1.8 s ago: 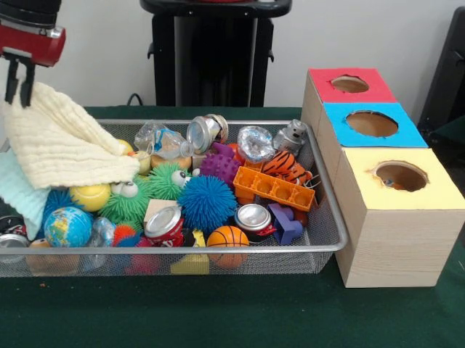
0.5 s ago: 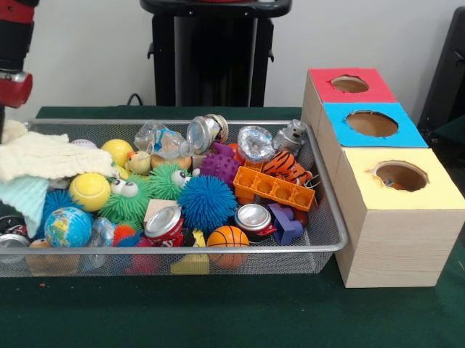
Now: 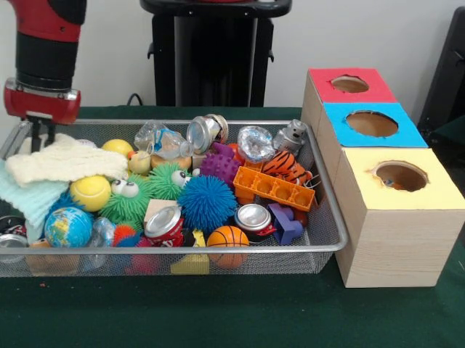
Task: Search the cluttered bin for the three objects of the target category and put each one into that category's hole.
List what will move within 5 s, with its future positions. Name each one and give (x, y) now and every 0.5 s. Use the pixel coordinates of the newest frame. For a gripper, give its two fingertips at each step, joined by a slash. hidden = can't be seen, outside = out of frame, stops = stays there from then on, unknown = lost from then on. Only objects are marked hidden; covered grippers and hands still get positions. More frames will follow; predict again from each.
cream cloth: (67, 159) (86, 159) (84, 162) (94, 164) (118, 167) (135, 178) (133, 178) (139, 180) (172, 188) (209, 198) (208, 192)
mint green cloth: (31, 191) (39, 192) (39, 194) (48, 197) (67, 197) (78, 202) (77, 202) (85, 203) (122, 209) (180, 234) (208, 236)
crumpled polka-dot paper: hidden hidden hidden hidden hidden (73, 190) (73, 190) (80, 191) (108, 198) (134, 218) (140, 220)
yellow tennis ball: (91, 193) (95, 195) (94, 196) (104, 199) (130, 202) (146, 213) (145, 213) (151, 218) (171, 235) (191, 245) (185, 246)
globe ball: (68, 229) (69, 229) (70, 230) (75, 231) (85, 233) (88, 235) (88, 235) (90, 235) (95, 234) (89, 233) (88, 233)
crushed red and black can: (169, 229) (169, 229) (169, 229) (168, 229) (169, 230) (177, 229) (178, 229) (191, 228) (239, 221) (262, 210) (265, 207)
small orange basketball: (227, 247) (227, 247) (227, 247) (229, 247) (235, 246) (238, 246) (238, 246) (245, 246) (277, 246) (302, 246) (302, 246)
wooden cube: (161, 219) (161, 219) (161, 219) (164, 219) (176, 220) (182, 221) (182, 221) (187, 224) (210, 236) (232, 247) (232, 246)
yellow cheese wedge: (192, 256) (192, 256) (192, 256) (193, 256) (197, 256) (202, 256) (202, 256) (209, 256) (239, 256) (265, 252) (265, 252)
gripper: (31, 160)/(31, 160) (64, 171)/(64, 171) (62, 189)/(62, 189) (71, 195)/(71, 195) (97, 193)/(97, 193) (112, 198)/(112, 198) (110, 199)/(110, 199) (116, 204)/(116, 204) (161, 209)/(161, 209) (222, 205)/(222, 205) (218, 200)/(218, 200)

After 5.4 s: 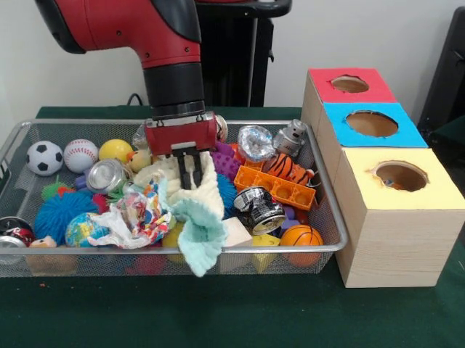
cream cloth: (187, 184) (171, 173) (166, 168) (165, 166) (163, 162) (160, 158) (161, 154) (157, 143) (158, 135) (178, 140) (189, 139)
mint green cloth: (195, 228) (180, 215) (176, 210) (173, 208) (168, 204) (161, 199) (150, 192) (155, 183) (162, 178) (169, 183) (170, 187)
crumpled polka-dot paper: (135, 217) (134, 215) (135, 213) (136, 210) (134, 207) (127, 203) (116, 195) (117, 192) (122, 193) (128, 207) (135, 213)
yellow tennis ball: (181, 242) (177, 239) (176, 236) (175, 234) (174, 232) (175, 231) (177, 232) (179, 232) (180, 233) (183, 240) (185, 243)
gripper: (195, 196)/(195, 196) (165, 186)/(165, 186) (154, 182)/(154, 182) (153, 180)/(153, 180) (150, 176)/(150, 176) (149, 173)/(143, 173) (149, 170)/(126, 168) (151, 152)/(128, 149) (163, 129)/(140, 127) (192, 134)/(169, 133) (224, 138)/(201, 140)

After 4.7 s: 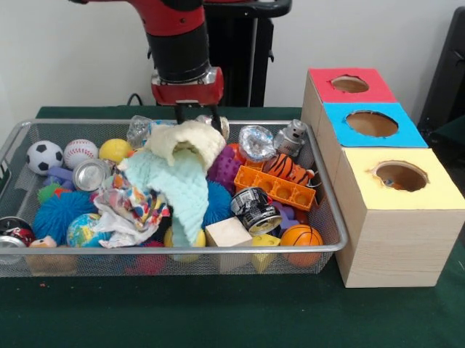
crumpled polka-dot paper: (131, 212) (138, 213) (139, 214) stops
gripper: (207, 138)/(184, 138) (227, 130)/(205, 132) (216, 103)/(193, 103) (218, 80)/(195, 79) (200, 88)/(174, 87) (169, 97)/(142, 95) (141, 135)/(112, 133) (146, 157)/(116, 156) (148, 174)/(118, 173) (140, 188)/(110, 188) (142, 197)/(113, 198)

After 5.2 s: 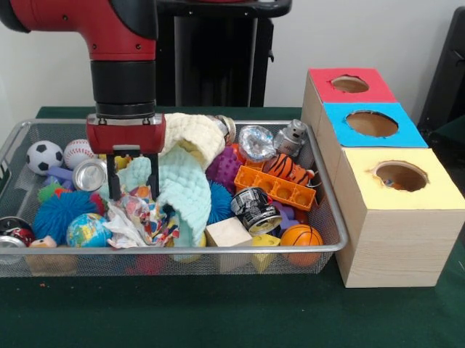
crumpled polka-dot paper: (141, 218) (141, 218) (141, 218) (141, 218) (141, 219) (142, 220) (136, 211) (116, 213) (100, 214) (101, 215) (91, 180)
globe ball: (89, 234) (89, 234) (89, 234) (89, 234) (89, 234) (89, 234) (84, 233) (56, 231) (40, 231) stops
gripper: (145, 199)/(117, 200) (147, 199)/(118, 200) (145, 198)/(115, 199) (141, 201)/(110, 202) (149, 214)/(118, 216) (159, 220)/(130, 221) (151, 215)/(124, 215) (127, 220)/(99, 219) (91, 219)/(91, 219) (97, 220)/(97, 220) (95, 182)/(95, 182)

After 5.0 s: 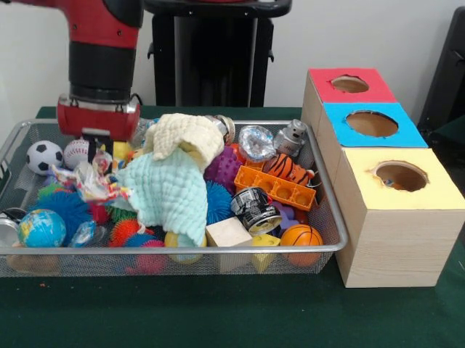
crumpled polka-dot paper: (91, 180) (84, 130) (142, 119) (215, 104) (292, 84) (336, 83) (384, 121) (412, 156) (409, 168) (406, 170) (405, 170)
gripper: (95, 185)/(95, 185) (89, 135)/(89, 135) (127, 126)/(127, 126) (215, 112)/(215, 112) (298, 91)/(298, 91) (338, 85)/(338, 85) (395, 133)/(395, 133) (418, 162)/(418, 162) (405, 175)/(405, 175) (394, 178)/(394, 178) (394, 180)/(394, 180)

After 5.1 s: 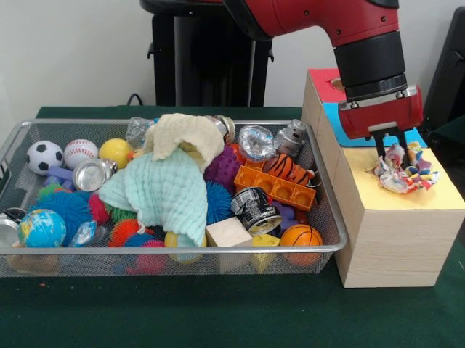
gripper: (395, 180)/(395, 180) (417, 178)/(387, 183) (416, 174)/(385, 179) (414, 170)/(383, 175) (389, 170)/(357, 174) (373, 167)/(340, 170) (366, 173)/(334, 176) (363, 157)/(331, 161) (381, 142)/(347, 148) (405, 130)/(370, 138) (422, 116)/(393, 122)

